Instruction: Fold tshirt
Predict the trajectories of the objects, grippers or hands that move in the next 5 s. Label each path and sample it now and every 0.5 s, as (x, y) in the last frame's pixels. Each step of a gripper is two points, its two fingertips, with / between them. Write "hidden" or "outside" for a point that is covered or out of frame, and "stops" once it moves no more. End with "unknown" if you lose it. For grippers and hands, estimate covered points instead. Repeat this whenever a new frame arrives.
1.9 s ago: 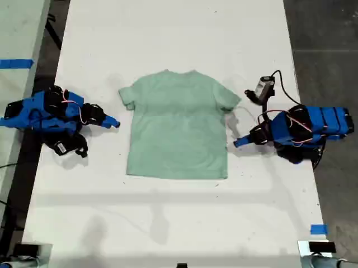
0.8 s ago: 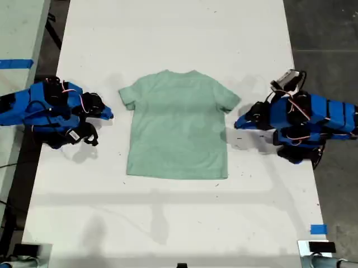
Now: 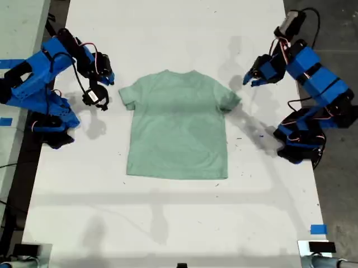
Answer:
mint green t-shirt: (178, 125) (179, 125) (180, 125) (185, 126) (177, 127) (176, 127) (176, 127) (176, 127) (172, 123) (169, 121) (168, 121)
left gripper: (114, 83)/(111, 84) (114, 84)/(111, 85) (115, 85)/(112, 86) (115, 87)/(111, 88) (116, 87)/(111, 88) (121, 88)/(111, 89) (143, 79)/(118, 82) (152, 86)/(131, 87) (143, 86)/(134, 88) (151, 88)/(148, 90) (173, 93)/(169, 94)
right gripper: (243, 84)/(251, 85) (226, 93)/(244, 98) (231, 101)/(235, 103) (234, 97)/(237, 97) (194, 93)/(199, 95) (177, 86)/(200, 93) (194, 94)/(219, 100) (198, 97)/(223, 104) (204, 98)/(229, 105) (209, 98)/(233, 106) (212, 99)/(235, 107)

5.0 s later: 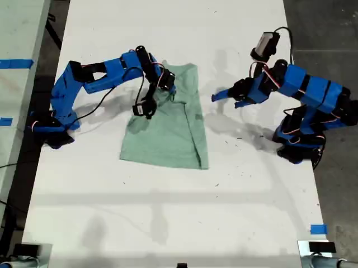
mint green t-shirt: (168, 121) (168, 121) (168, 121) (168, 121) (168, 121) (180, 125) (181, 129) (179, 129) (178, 128) stops
left gripper: (175, 93)/(172, 94) (162, 88)/(147, 87) (145, 100)/(125, 97) (133, 123)/(114, 121) (134, 125)/(115, 122) (135, 126)/(115, 123) (138, 125)/(118, 124) (139, 128)/(119, 126) (142, 137)/(123, 135) (155, 153)/(136, 150) (149, 155)/(143, 154)
right gripper: (212, 99)/(235, 107) (212, 105)/(236, 112) (213, 116)/(237, 122) (206, 135)/(231, 138) (192, 154)/(216, 154) (212, 154)/(215, 155) (202, 156)/(205, 157) (187, 157)/(202, 156) (184, 154)/(208, 152) (188, 152)/(214, 150) (190, 152)/(217, 151)

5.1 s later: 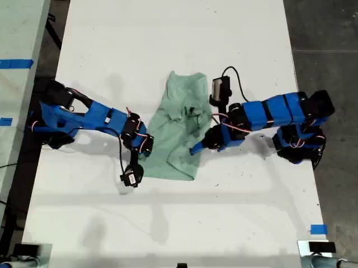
mint green t-shirt: (176, 130) (177, 127) (178, 124) (178, 124) (178, 124) (178, 124) (178, 124) (177, 124) (176, 127) (172, 142) (171, 147)
left gripper: (147, 155)/(144, 154) (154, 143)/(152, 144) (185, 157)/(166, 152) (169, 143)/(148, 135) (154, 138)/(130, 133) (138, 134)/(112, 132) (146, 143)/(129, 142) (154, 152)/(145, 151) (161, 161)/(158, 161) (160, 174)/(157, 175) (162, 177)/(158, 177)
right gripper: (190, 152)/(217, 151) (191, 152)/(218, 151) (192, 152)/(219, 151) (196, 151)/(223, 150) (200, 149)/(227, 149) (204, 146)/(230, 149) (195, 153)/(213, 155) (186, 159)/(196, 161) (180, 167)/(183, 169) (185, 183)/(189, 184) (193, 181)/(196, 183)

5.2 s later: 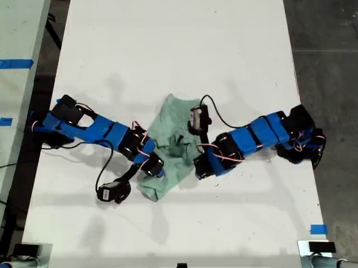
mint green t-shirt: (172, 146) (176, 138) (174, 143) (169, 152) stops
left gripper: (163, 175)/(159, 175) (168, 162)/(165, 163) (164, 170)/(160, 171) (156, 190)/(145, 186) (143, 175)/(123, 167) (124, 146)/(99, 143) (126, 146)/(100, 143) (143, 174)/(119, 166) (156, 189)/(137, 181) (152, 190)/(144, 187) (152, 190)/(147, 189)
right gripper: (197, 176)/(200, 178) (199, 167)/(204, 167) (193, 180)/(205, 176) (187, 192)/(205, 187) (192, 184)/(210, 179) (209, 164)/(229, 160) (202, 159)/(224, 156) (173, 181)/(196, 176) (162, 192)/(184, 187) (163, 195)/(176, 192) (167, 195)/(174, 193)

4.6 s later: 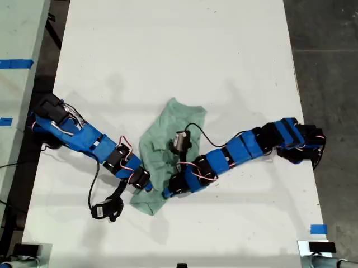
mint green t-shirt: (168, 154) (168, 154) (174, 146) (175, 146) (176, 145) (176, 145) (176, 145) (176, 145) (177, 144) (178, 139) (179, 133)
left gripper: (151, 190)/(145, 188) (152, 190)/(148, 189) (163, 177)/(160, 178) (166, 177)/(163, 178) (168, 177)/(165, 178) (168, 177)/(165, 178) (168, 177)/(165, 178) (169, 177)/(165, 178) (170, 179)/(167, 179) (173, 165)/(170, 166) (177, 142)/(174, 143)
right gripper: (164, 195)/(174, 193) (167, 195)/(174, 193) (182, 184)/(185, 185) (184, 187)/(186, 188) (179, 193)/(191, 192) (170, 196)/(195, 191) (169, 191)/(187, 188) (175, 189)/(183, 188) (181, 187)/(184, 187) (185, 173)/(188, 174) (189, 152)/(192, 152)

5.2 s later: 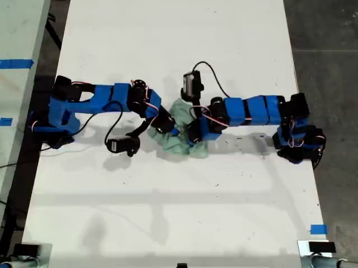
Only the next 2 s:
mint green t-shirt: (180, 130) (183, 116) (186, 103) stops
left gripper: (178, 133)/(175, 134) (186, 119)/(176, 119) (193, 106)/(176, 103) (170, 109)/(161, 108) (156, 111)/(152, 111)
right gripper: (190, 143)/(193, 143) (195, 128)/(202, 128) (200, 113)/(211, 112) (213, 120)/(226, 122) (221, 125)/(235, 128)

